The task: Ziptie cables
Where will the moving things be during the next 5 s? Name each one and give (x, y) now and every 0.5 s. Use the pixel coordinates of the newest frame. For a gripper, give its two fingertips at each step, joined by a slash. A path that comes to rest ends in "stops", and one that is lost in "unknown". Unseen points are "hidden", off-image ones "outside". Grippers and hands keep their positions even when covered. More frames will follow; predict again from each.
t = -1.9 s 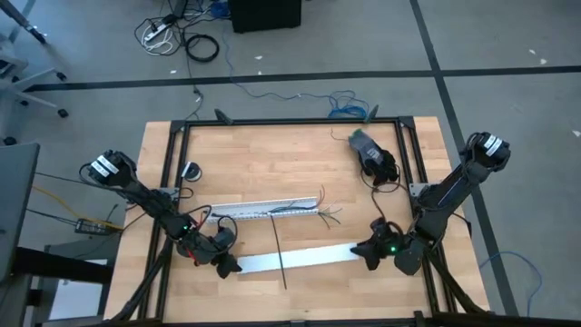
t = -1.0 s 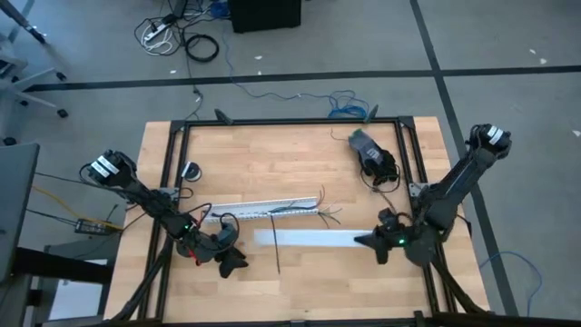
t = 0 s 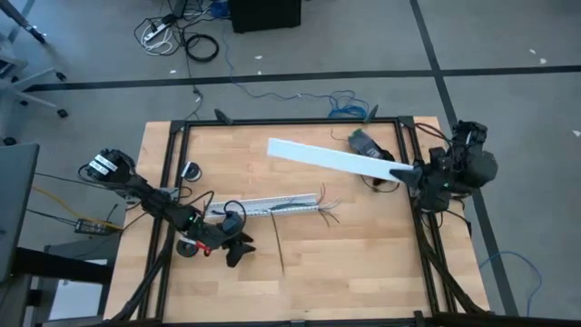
white flat duct cover: (340, 161) (341, 186) (329, 197) (321, 197) (316, 199) (315, 198) (324, 188) (333, 185) (338, 189) (340, 192) (337, 195)
robot's left gripper: (254, 242)/(256, 249) (261, 239)/(260, 250) (260, 202)/(260, 213) (260, 185)/(259, 196) (262, 187)/(261, 197) (270, 194)/(268, 204) (267, 193)/(266, 203) (269, 193)/(268, 202) (269, 193)/(268, 202) (275, 188)/(275, 198) (284, 185)/(283, 195)
robot's right gripper: (392, 171)/(392, 171) (380, 190)/(380, 190) (370, 198)/(370, 198) (363, 199)/(363, 199) (360, 195)/(360, 195) (359, 192)/(359, 192) (365, 185)/(365, 185) (380, 179)/(380, 179) (380, 182)/(380, 182) (381, 184)/(381, 184) (378, 190)/(378, 190)

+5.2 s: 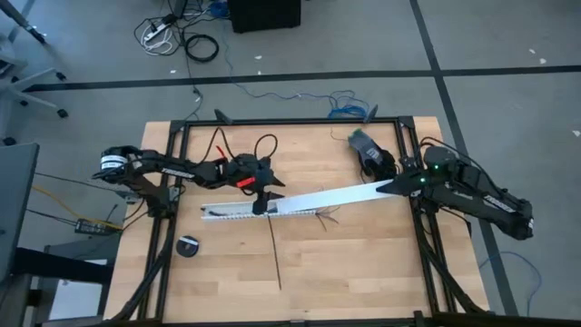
robot's right gripper: (377, 190)/(377, 190) (376, 190)/(376, 189) (375, 187)/(376, 184) (375, 176)/(375, 169) (346, 192)/(346, 183) (336, 203)/(337, 191) (323, 204)/(324, 192) (324, 208)/(324, 196) (315, 210)/(316, 198) (321, 212)/(322, 194) (327, 215)/(326, 197)

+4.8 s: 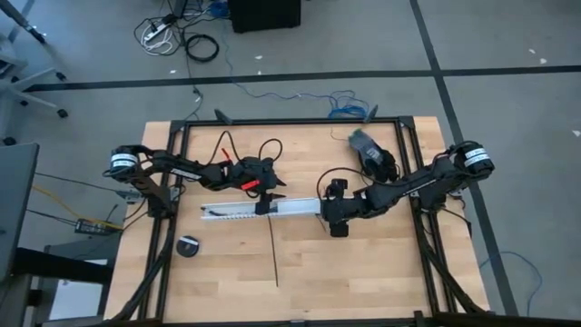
white flat duct cover: (332, 204) (332, 204) (332, 204) (332, 204) (332, 204) (332, 203) (331, 201) (330, 197) (330, 194) (336, 194) (347, 199)
white slotted duct with wires: (259, 209) (259, 209) (259, 209) (259, 209) (259, 209) (259, 205) (259, 199) (259, 194) stops
black zip tie: (273, 249) (273, 249) (273, 249) (273, 249) (273, 249) (272, 245) (268, 237) (264, 231) (261, 230) stops
robot's left gripper: (286, 186)/(286, 196) (285, 187)/(285, 197) (285, 187)/(285, 197) (285, 187)/(285, 197) (285, 187)/(284, 197) (285, 187)/(284, 197) (285, 187)/(284, 197) (285, 187)/(284, 197) (285, 186)/(284, 196) (282, 176)/(282, 186) (275, 176)/(275, 186)
robot's right gripper: (323, 216)/(323, 197) (335, 212)/(335, 195) (338, 214)/(338, 197) (339, 211)/(340, 194) (338, 211)/(339, 194) (337, 208)/(338, 194) (333, 208)/(335, 194) (333, 203)/(334, 190) (333, 201)/(335, 188) (340, 206)/(343, 192) (348, 205)/(352, 192)

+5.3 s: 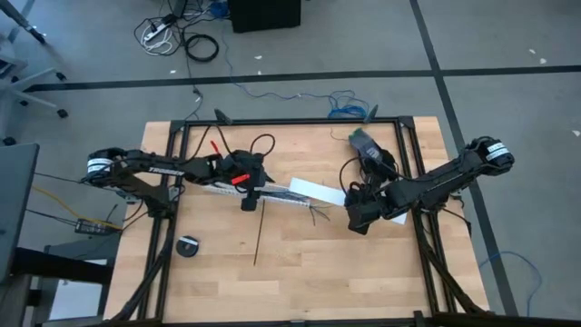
white flat duct cover: (349, 200) (349, 198) (351, 208) (352, 210) (353, 212) (354, 212) (355, 212) (360, 214) (364, 214) stops
robot's left gripper: (275, 183)/(273, 193) (279, 186)/(278, 196) (283, 185)/(280, 202) (289, 187)/(287, 203) (290, 187)/(288, 204) (289, 188)/(286, 204) (283, 191)/(280, 207) (279, 195)/(276, 210) (278, 195)/(276, 210) (283, 194)/(282, 209) (293, 191)/(292, 207)
robot's right gripper: (349, 208)/(353, 195) (350, 207)/(355, 194) (353, 217)/(357, 204) (355, 218)/(359, 205) (356, 222)/(360, 209) (356, 221)/(360, 208) (357, 220)/(361, 207) (363, 223)/(366, 210) (368, 222)/(372, 209) stops

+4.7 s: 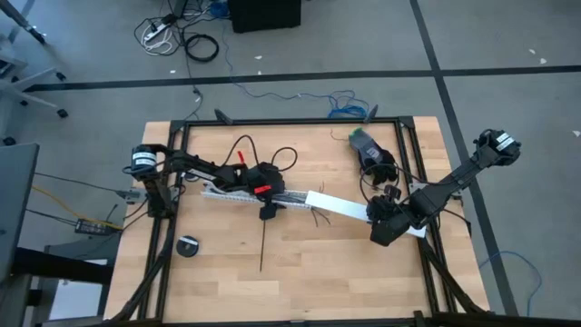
robot's left gripper: (287, 192)/(286, 208) (295, 190)/(294, 207) (299, 194)/(298, 210) (296, 197)/(294, 210) (295, 198)/(294, 211) (294, 201)/(292, 214) (295, 201)/(292, 214) (298, 202)/(295, 217) (303, 203)/(299, 219) (305, 202)/(302, 218) (309, 204)/(306, 221)

